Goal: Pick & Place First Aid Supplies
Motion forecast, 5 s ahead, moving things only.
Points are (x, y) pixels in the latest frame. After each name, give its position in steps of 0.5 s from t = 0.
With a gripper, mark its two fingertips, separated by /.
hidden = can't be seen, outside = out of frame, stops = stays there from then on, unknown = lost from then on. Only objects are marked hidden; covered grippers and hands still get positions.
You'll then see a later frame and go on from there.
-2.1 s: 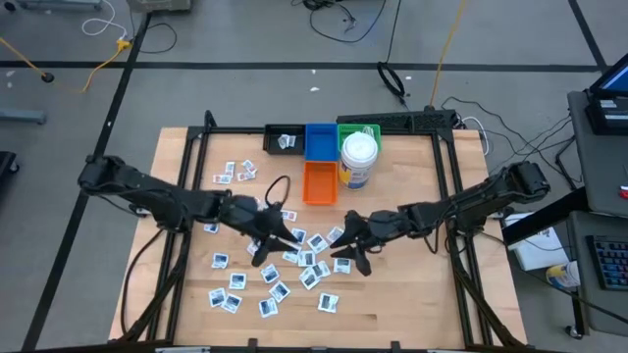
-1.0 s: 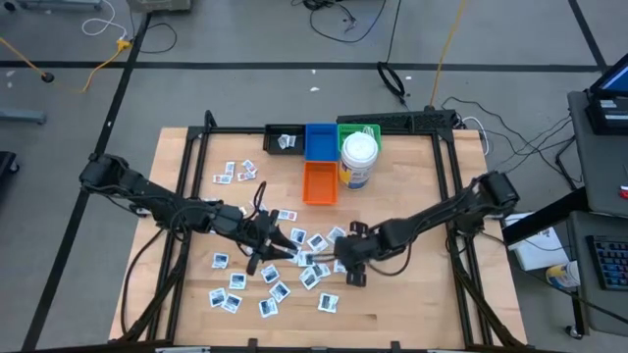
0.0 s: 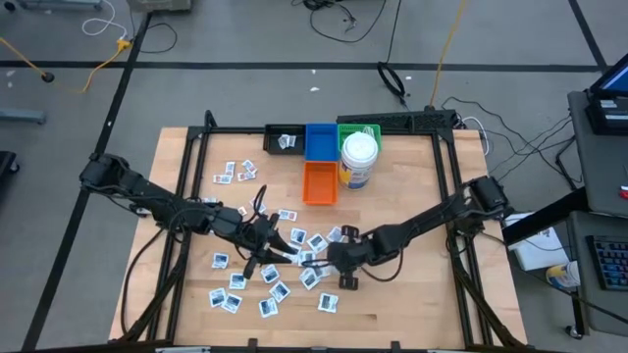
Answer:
white and blue sachet: hidden (323, 255) (308, 246) (304, 243) (302, 243) (300, 245) (282, 235) (268, 216) hidden (282, 142) (282, 144)
robot's left gripper: (296, 254)/(292, 262) (299, 243)/(297, 251) (296, 237)/(297, 242) (299, 237)/(299, 240) (297, 238)/(298, 242) (297, 242)/(297, 242) (281, 234)/(281, 234) (271, 197)/(271, 197) (273, 147)/(273, 147) (279, 139)/(279, 139) (279, 138)/(282, 139)
robot's right gripper: (333, 261)/(333, 261) (316, 256)/(316, 256) (306, 238)/(306, 238) (301, 234)/(301, 234) (301, 234)/(301, 234) (300, 240)/(300, 239) (324, 237)/(324, 227) (330, 235)/(330, 226) stops

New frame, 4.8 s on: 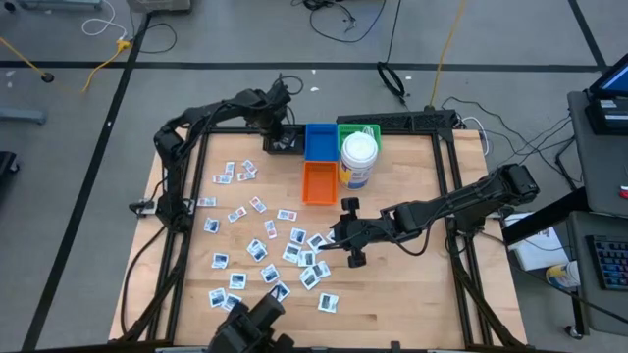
white and blue sachet: (337, 235) (337, 235) (337, 235) hidden hidden hidden (316, 240) (311, 243) (308, 250) (305, 251) (294, 241)
robot's left gripper: (279, 140)/(279, 140) (282, 136)/(289, 140) (293, 150)/(297, 157) (286, 189)/(285, 200) (286, 205)/(284, 216) (286, 209)/(283, 220) (286, 208)/(283, 220) (294, 218)/(289, 232) (305, 239)/(299, 254) (310, 246)/(305, 261) (306, 257)/(306, 257)
robot's right gripper: (330, 235)/(330, 226) (330, 235)/(330, 226) (332, 235)/(331, 226) (335, 240)/(336, 225) (334, 240)/(335, 227) (334, 240)/(335, 233) (325, 234)/(325, 234) (310, 245)/(310, 245) (311, 253)/(311, 253) stops

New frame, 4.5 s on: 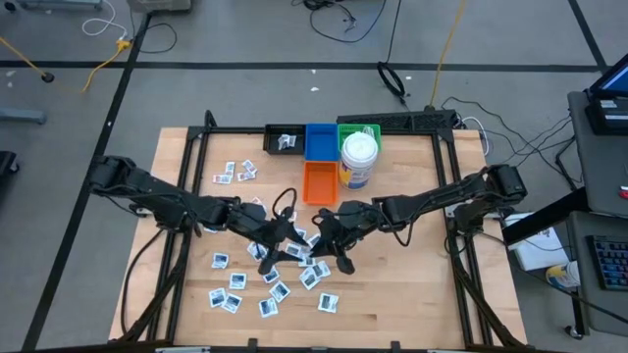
white and blue sachet: (305, 251) (294, 241) (283, 231) (272, 222) hidden (277, 139) stops
robot's left gripper: (310, 246)/(305, 261) (306, 257)/(306, 257) (308, 239)/(308, 239) (286, 210)/(286, 210) (268, 181)/(268, 181) (270, 146)/(270, 146) (273, 133)/(273, 133) (273, 135)/(277, 136) (286, 137)/(293, 145) (297, 166)/(302, 175) (289, 209)/(289, 218)
robot's right gripper: (308, 253)/(308, 253) (308, 254)/(308, 254) (313, 246)/(312, 238) (318, 246)/(316, 234) (317, 246)/(316, 235) (317, 244)/(316, 233) (318, 245)/(316, 234) (318, 245)/(316, 234) (324, 248)/(322, 238) (334, 263)/(329, 253) (331, 260)/(332, 250)

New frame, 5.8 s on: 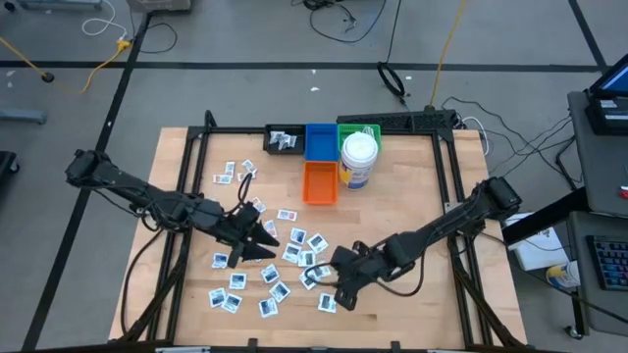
white and blue sachet: (328, 303) (328, 303) (329, 303) (329, 302) (321, 286) (311, 261) (302, 251) (292, 247) (283, 242) hidden hidden
robot's left gripper: (280, 245)/(276, 256) (278, 249)/(274, 261) (279, 249)/(274, 260) (279, 248)/(275, 260) (279, 248)/(274, 260) (291, 244)/(290, 253) (308, 246)/(309, 256) (307, 252)/(307, 253) (291, 240)/(291, 240) (263, 216)/(263, 216) (251, 199)/(251, 199)
robot's right gripper: (333, 285)/(337, 275) (330, 306)/(333, 295) (331, 302)/(332, 294) (329, 298)/(329, 298) (320, 279)/(320, 279) (312, 249)/(312, 249) (311, 245)/(311, 245) (311, 249)/(311, 249) (314, 253)/(316, 245) (313, 255)/(315, 243) (310, 255)/(311, 243)

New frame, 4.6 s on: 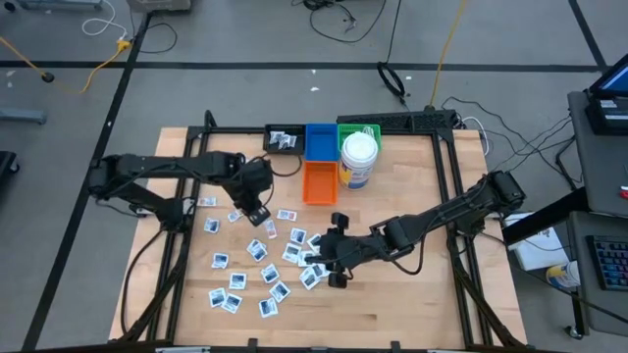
robot's left gripper: (258, 213)/(258, 213) (249, 192)/(249, 192) (232, 175)/(232, 175) (256, 147)/(256, 147) (272, 127)/(272, 127) (280, 128)/(280, 128) (276, 128)/(284, 133) (283, 146)/(290, 154) (297, 184)/(299, 194) (290, 226)/(290, 239) (277, 253)/(277, 265)
robot's right gripper: (312, 255)/(314, 243) (310, 255)/(311, 242) (310, 253)/(311, 241) (319, 242)/(320, 230) (333, 231)/(333, 219) (335, 231)/(335, 220) (336, 233)/(335, 222) (330, 236)/(330, 224) (328, 251)/(326, 239) (326, 261)/(324, 249) (329, 272)/(327, 260)

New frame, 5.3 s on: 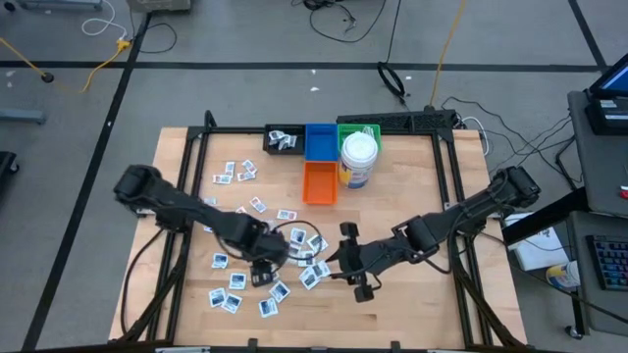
white and blue sachet: (320, 270) (320, 270) (320, 270) hidden hidden hidden (317, 266) (316, 264) (315, 263) (313, 260) (309, 253)
robot's left gripper: (263, 256)/(266, 269) (253, 265)/(258, 278) (253, 270)/(257, 282) (253, 271)/(258, 283) (253, 271)/(257, 284) (253, 271)/(258, 284) (275, 271)/(280, 282) (298, 259)/(305, 261) (307, 266)/(313, 267) (310, 266)/(314, 267) (313, 265)/(313, 265)
robot's right gripper: (329, 273)/(327, 260) (324, 269)/(324, 257) (323, 281)/(324, 271) (321, 273)/(322, 263) (319, 275)/(320, 267) (320, 275)/(320, 274) (319, 268)/(319, 268) (320, 266)/(320, 266) (316, 265)/(316, 265) stops

